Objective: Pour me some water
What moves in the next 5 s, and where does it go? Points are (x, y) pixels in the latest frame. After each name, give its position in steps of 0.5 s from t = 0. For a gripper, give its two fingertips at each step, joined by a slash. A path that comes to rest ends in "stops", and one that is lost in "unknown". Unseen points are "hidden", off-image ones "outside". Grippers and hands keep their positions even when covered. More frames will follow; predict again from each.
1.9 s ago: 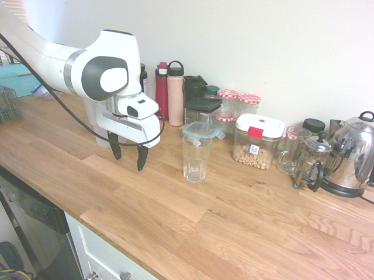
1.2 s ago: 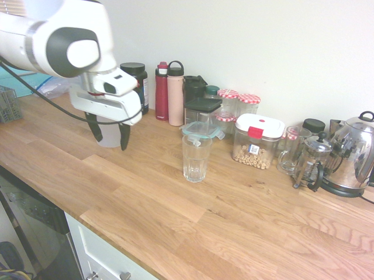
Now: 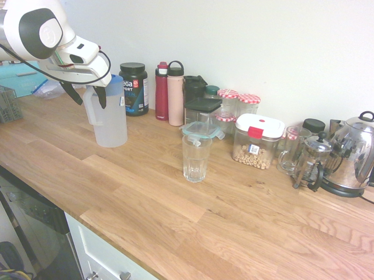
clear plastic pitcher with blue lid: (108, 111) (108, 111) (108, 110) (107, 111) (100, 112) (102, 124) (117, 143) (164, 180) (210, 188) (223, 176) (220, 170)
gripper: (104, 104)/(82, 101) (103, 102)/(87, 100) (99, 102)/(92, 101) (96, 103)/(94, 102) (82, 99)/(80, 98) (82, 104)/(80, 104) (93, 129)/(90, 128) (152, 168)/(148, 167) (214, 167)/(209, 167) (240, 150)/(237, 150) (222, 140)/(219, 141)

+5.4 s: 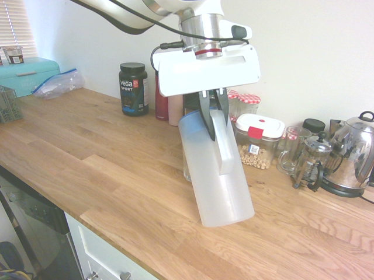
clear plastic pitcher with blue lid: (215, 167) (226, 161) (227, 157) (221, 149) (217, 148) (224, 150) (231, 153) (209, 161) (161, 139) (114, 119) (111, 115)
gripper: (220, 133)/(217, 134) (229, 120)/(227, 121) (227, 116)/(224, 117) (221, 112)/(218, 113) (220, 122)/(217, 122) (227, 138)/(223, 138) (234, 151)/(231, 150) (191, 160)/(189, 159) (144, 133)/(142, 133) (96, 113)/(94, 112) (87, 108)/(85, 108)

